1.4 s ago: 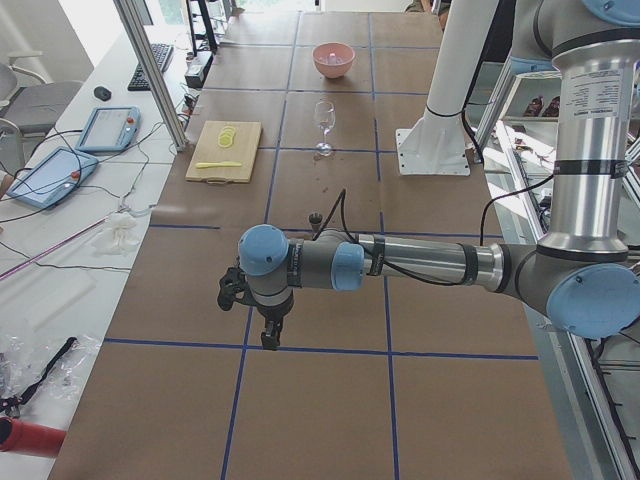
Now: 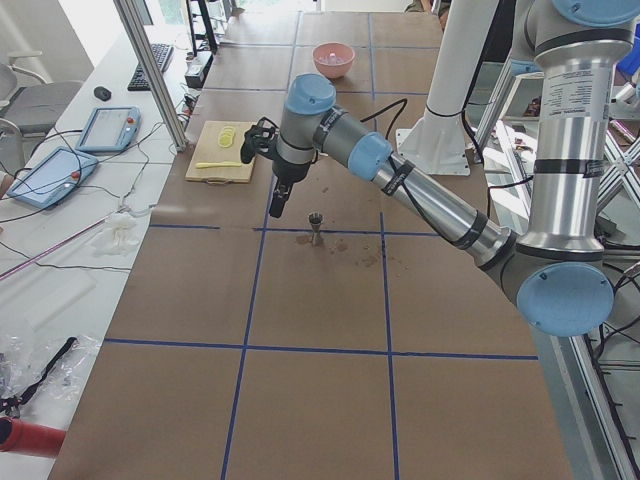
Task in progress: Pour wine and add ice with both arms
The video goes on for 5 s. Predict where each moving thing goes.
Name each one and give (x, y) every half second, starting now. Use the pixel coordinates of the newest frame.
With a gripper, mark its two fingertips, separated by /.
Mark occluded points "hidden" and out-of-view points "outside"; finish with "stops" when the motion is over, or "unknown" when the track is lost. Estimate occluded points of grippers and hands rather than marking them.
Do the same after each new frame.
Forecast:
robot's left gripper: (275, 216)/(285, 189) (308, 207)/(313, 180) (325, 213)/(327, 187) (341, 220)/(340, 196) (339, 228)/(336, 206) (329, 232)/(327, 211) (324, 237)/(323, 217) (321, 238)/(319, 219) (314, 239)/(312, 221) (310, 240)/(309, 225) (307, 236)/(306, 229)

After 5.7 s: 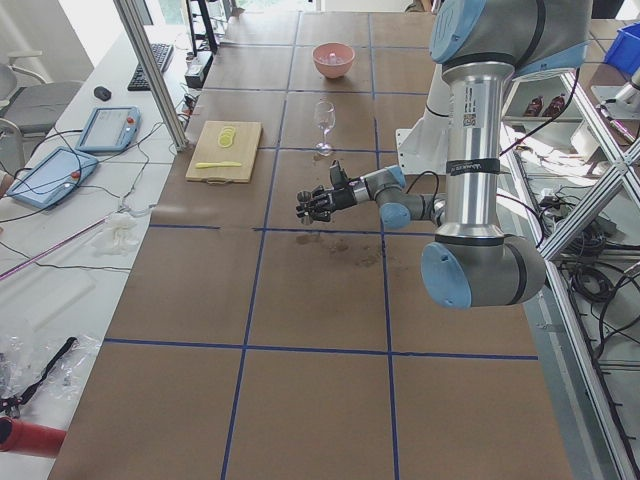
steel jigger: (305, 208) (300, 170) (302, 145) (305, 121) (309, 107) (314, 108) (323, 109) (323, 107) (322, 105) (320, 105) (317, 106)
robot's left gripper: (297, 214)/(296, 209) (291, 179)/(291, 175) (289, 136)/(290, 133) (294, 118)/(296, 115) (301, 113)/(303, 111) (304, 113)/(307, 112) (313, 114)/(315, 113) (315, 110)/(318, 111) (314, 108)/(317, 110) (312, 107)/(315, 111) (309, 108)/(311, 112)
robot's right gripper: (312, 5)/outside (312, 8)/(312, 3) (312, 15)/(314, 10) (314, 21)/(316, 15) (313, 28)/(316, 22) (318, 34)/(321, 28) (328, 39)/(329, 32) (330, 43)/(332, 36) stops

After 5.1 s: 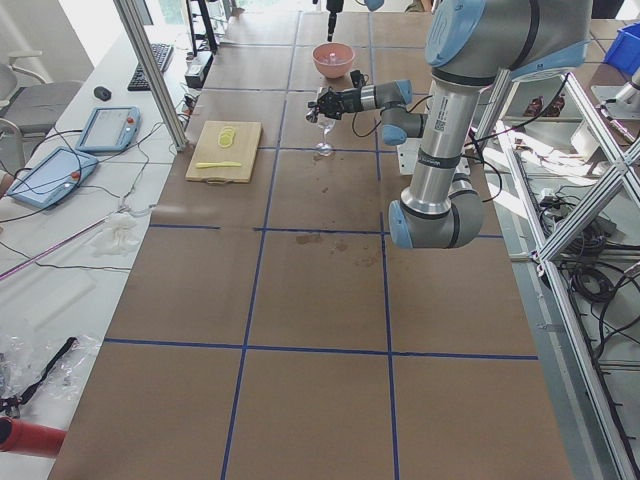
steel jigger: (316, 106) (315, 106) (313, 107) (311, 107) (306, 122) (301, 139) (298, 157) (297, 166) (296, 170) stops
robot's left gripper: (308, 107)/(310, 111) (307, 106)/(309, 111) (307, 106)/(309, 111) (303, 107)/(305, 112) (296, 123)/(297, 127) (292, 143)/(293, 144) (288, 158)/(290, 159) (284, 170)/(287, 170) stops
robot's right gripper: (330, 43)/(331, 36) (330, 43)/(331, 36) (330, 44)/(331, 37) (331, 45)/(332, 38) (331, 47)/(332, 39) (332, 52)/(333, 43) (334, 62)/(336, 53) (335, 64)/(337, 57) stops

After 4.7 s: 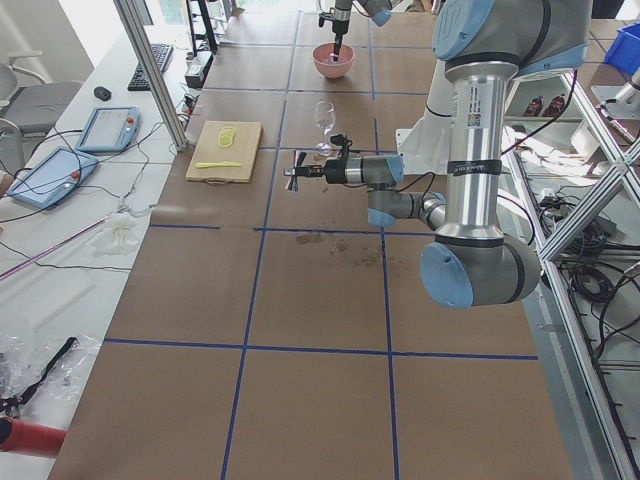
steel jigger: (296, 172) (296, 173) (296, 173) (296, 174) (296, 185) (297, 196) (298, 206) (300, 214) (303, 223) (306, 224) (310, 224)
robot's left gripper: (284, 172)/(286, 173) (284, 173)/(287, 174) (284, 174)/(286, 175) (284, 175)/(286, 176) (284, 184)/(286, 184) (285, 199)/(287, 197) (289, 212)/(290, 208) (291, 222)/(292, 217) (295, 229)/(296, 224) (301, 228)/(302, 223) (303, 228)/(304, 223)
robot's right gripper: (336, 63)/(337, 58) (336, 63)/(337, 59) (334, 61)/(335, 58) (331, 56)/(332, 54) (326, 48)/(327, 47) (321, 37)/(322, 36) (314, 32)/(315, 30) (306, 31)/(306, 31) (304, 42)/(303, 41) (307, 52)/(306, 52) (310, 58)/(308, 58)

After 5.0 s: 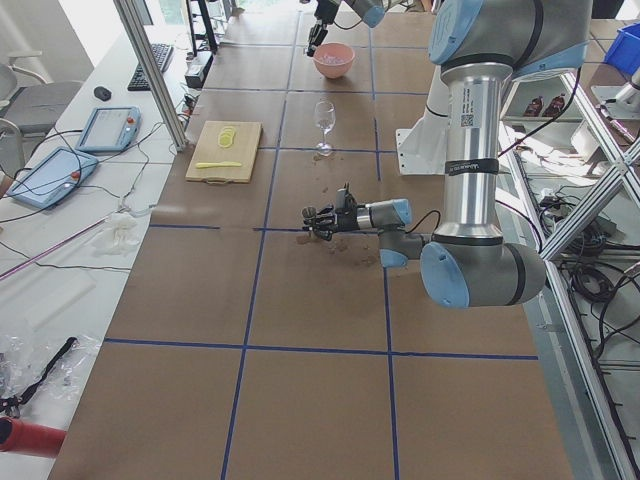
robot's left gripper: (303, 228)/(304, 223) (303, 228)/(304, 222) (304, 232)/(307, 216) (308, 233)/(314, 213) (317, 240)/(323, 220) (330, 242)/(337, 221) (343, 236)/(349, 214) (350, 224)/(356, 201) (352, 217)/(358, 194) (354, 211)/(360, 188) (356, 202)/(361, 179)
robot's right gripper: (310, 58)/(308, 58) (311, 61)/(309, 61) (310, 65)/(309, 65) (310, 71)/(308, 70) (313, 79)/(311, 78) (317, 85)/(315, 84) (326, 96)/(324, 94) (333, 102)/(331, 101) (333, 104)/(331, 102) (336, 103)/(329, 97) (338, 95)/(331, 87)

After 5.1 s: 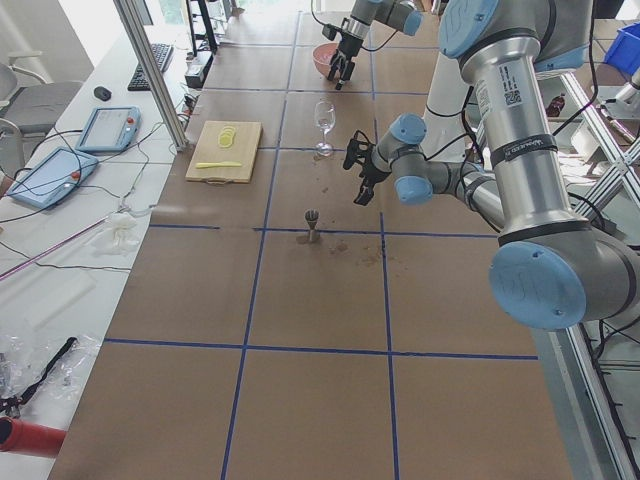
robot's left gripper: (355, 202)/(360, 179) (315, 196)/(326, 176) (274, 196)/(286, 175) (249, 232)/(264, 208) (249, 277)/(265, 249) (265, 319)/(278, 288) (262, 341)/(272, 307) stops
robot's right gripper: (336, 91)/(329, 82) (321, 72)/(317, 61) (307, 53)/(303, 41) (296, 29)/(291, 18) (307, 17)/(303, 9) (314, 14)/(313, 7) (316, 10)/(316, 4) (319, 12)/(318, 6) (318, 12)/(318, 5) (316, 10)/(316, 4) (313, 9)/(314, 2)

